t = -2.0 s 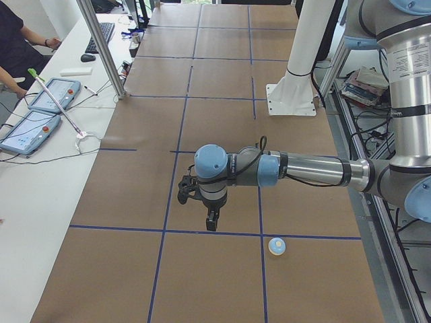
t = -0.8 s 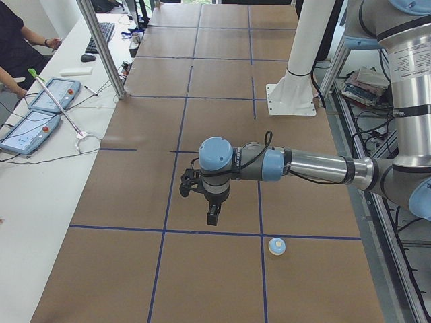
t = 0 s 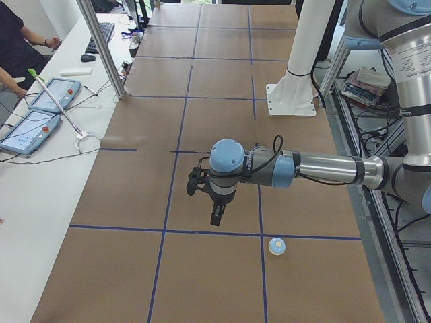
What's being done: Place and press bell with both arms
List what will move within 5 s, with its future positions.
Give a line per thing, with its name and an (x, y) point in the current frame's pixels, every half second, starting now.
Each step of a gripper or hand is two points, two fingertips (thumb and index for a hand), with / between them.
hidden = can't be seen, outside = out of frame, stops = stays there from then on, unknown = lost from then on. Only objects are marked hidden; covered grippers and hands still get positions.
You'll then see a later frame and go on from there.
small blue bell: (277, 246) (277, 246) (277, 246) (277, 246) (277, 246) (277, 246) (277, 246) (277, 246) (277, 246) (275, 242) (266, 225)
robot's left gripper: (217, 221)/(223, 199) (227, 215)/(232, 194) (245, 223)/(247, 202) (259, 239)/(261, 219) (268, 249)/(270, 228) (275, 252)/(278, 231) (276, 254)/(280, 233) (275, 255)/(280, 234) (276, 255)/(280, 236) (276, 254)/(279, 238) (265, 233)/(270, 219)

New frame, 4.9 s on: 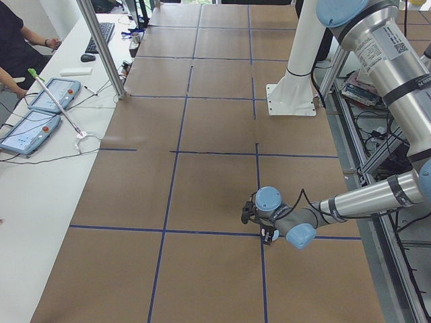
small blue bell: (270, 233) (249, 197) (232, 161) (219, 125) (213, 112) (208, 102) (203, 93) (203, 95) stops
robot's left gripper: (269, 241)/(273, 227) (248, 203)/(253, 190) (228, 168)/(231, 156) (217, 129)/(219, 119) (214, 106)/(214, 98) (207, 98)/(206, 91) (204, 98)/(204, 91) (204, 99)/(204, 92) (204, 99)/(204, 93) (205, 99)/(204, 90) (203, 88)/(202, 78)

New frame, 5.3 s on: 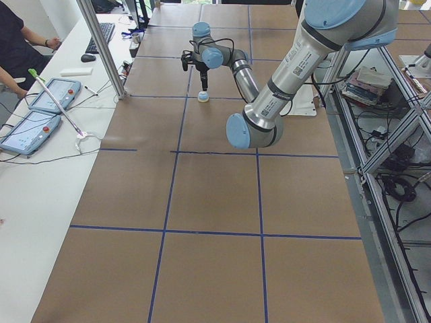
human hand on the left: (26, 93)/(22, 99) (26, 93)/(22, 99) (26, 93)/(22, 99) (26, 93)/(22, 99) (26, 93)/(22, 99) (26, 93)/(22, 99) (26, 93)/(22, 99) (26, 93)/(22, 99) (30, 87)/(27, 92) (34, 80)/(32, 85) (37, 75)/(36, 80)
robot's left gripper: (204, 91)/(203, 79) (202, 109)/(206, 95) (207, 134)/(214, 120) (209, 150)/(217, 136) (209, 151)/(217, 136) (210, 152)/(218, 137) (211, 152)/(219, 137) (211, 152)/(219, 136) (212, 153)/(220, 137) (212, 154)/(220, 138) (210, 160)/(219, 145)
robot's right gripper: (224, 4)/outside (213, 20)/(212, 17) (212, 56)/(214, 51) (210, 79)/(212, 74) (206, 87)/(206, 87) (204, 89)/(204, 89) (202, 92)/(202, 92) (202, 93)/(202, 93) (202, 94)/(202, 94) (204, 79)/(204, 79) (212, 49)/(212, 48)

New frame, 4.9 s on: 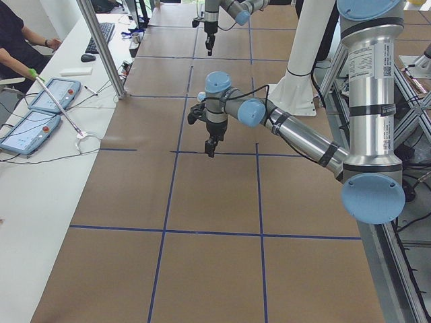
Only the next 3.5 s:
robot's left gripper: (211, 157)/(220, 142) (203, 186)/(215, 168) (209, 220)/(219, 198) (219, 223)/(225, 199) (232, 234)/(237, 210) (233, 238)/(237, 214) (230, 233)/(235, 209) (233, 234)/(238, 210)
robot's right gripper: (210, 55)/(210, 55) (215, 29)/(216, 24) (223, 10)/(222, 4) (231, 6)/(229, 0) (233, 2)/outside stops

